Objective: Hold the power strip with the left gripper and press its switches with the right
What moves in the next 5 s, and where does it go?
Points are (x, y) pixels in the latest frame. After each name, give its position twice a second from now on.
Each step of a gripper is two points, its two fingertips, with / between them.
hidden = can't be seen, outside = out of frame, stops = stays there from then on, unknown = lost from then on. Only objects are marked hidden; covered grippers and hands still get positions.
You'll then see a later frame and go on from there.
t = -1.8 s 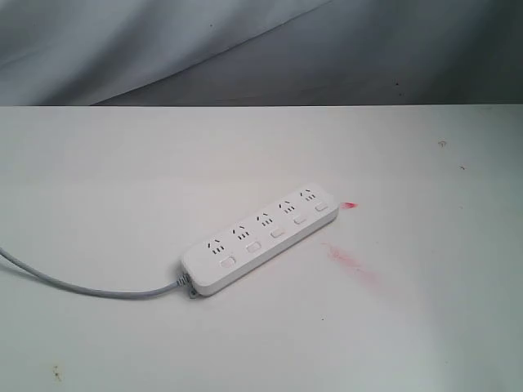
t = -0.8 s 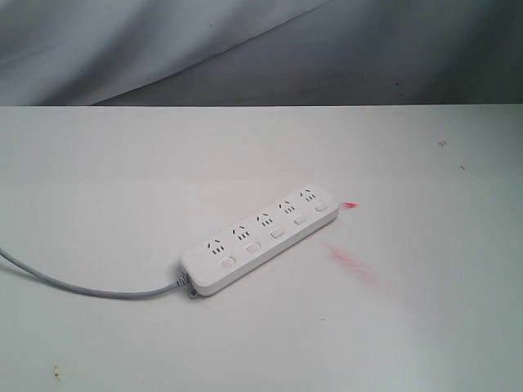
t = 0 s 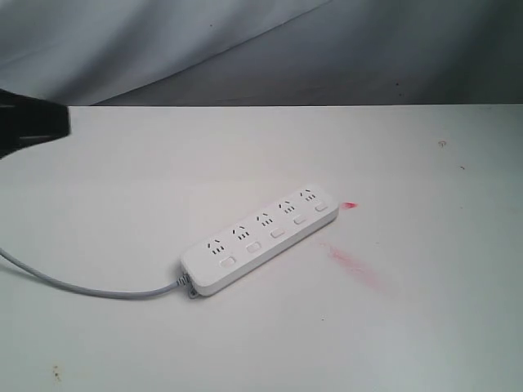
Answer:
robot's left gripper: (97, 132)/(97, 132) (215, 209)/(215, 209) (234, 255)/(234, 255) (235, 279)/(235, 279) (245, 279)/(245, 279) (241, 283)/(241, 283) stops
robot's right gripper: outside (371, 175)/(371, 175) (350, 151)/(350, 151) (350, 182)/(350, 182) (323, 176)/(323, 176) (324, 169)/(324, 169) (317, 204)/(317, 204) (318, 199)/(318, 199) (318, 208)/(318, 208) (317, 199)/(317, 199) (290, 188)/(290, 188)

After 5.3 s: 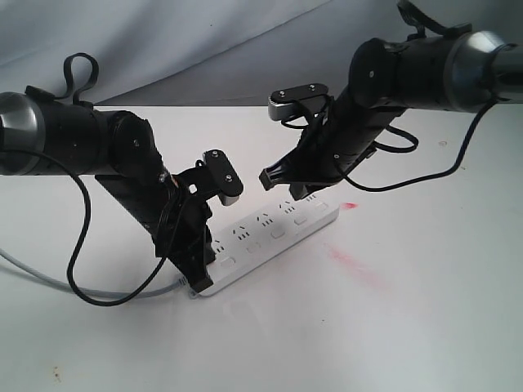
robot's right gripper: (293, 193)/(293, 193) (296, 210)/(296, 210) (297, 211)/(297, 211) (297, 223)/(297, 223) (293, 217)/(293, 217) (291, 178)/(291, 178) (272, 197)/(272, 197) (271, 225)/(271, 225) (271, 232)/(271, 232) (271, 241)/(271, 241) (289, 199)/(289, 199)

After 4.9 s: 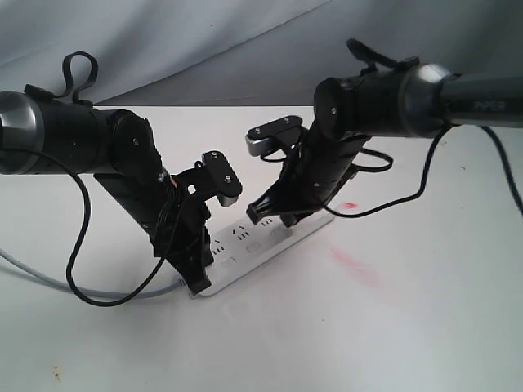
robot's left gripper: (239, 288)/(239, 288) (240, 288)/(240, 288) (260, 192)/(260, 192) (100, 87)/(100, 87) outside outside outside outside outside outside outside
robot's right gripper: (284, 220)/(284, 220) (292, 174)/(292, 174) (334, 137)/(334, 137) (480, 103)/(480, 103) outside outside outside stops

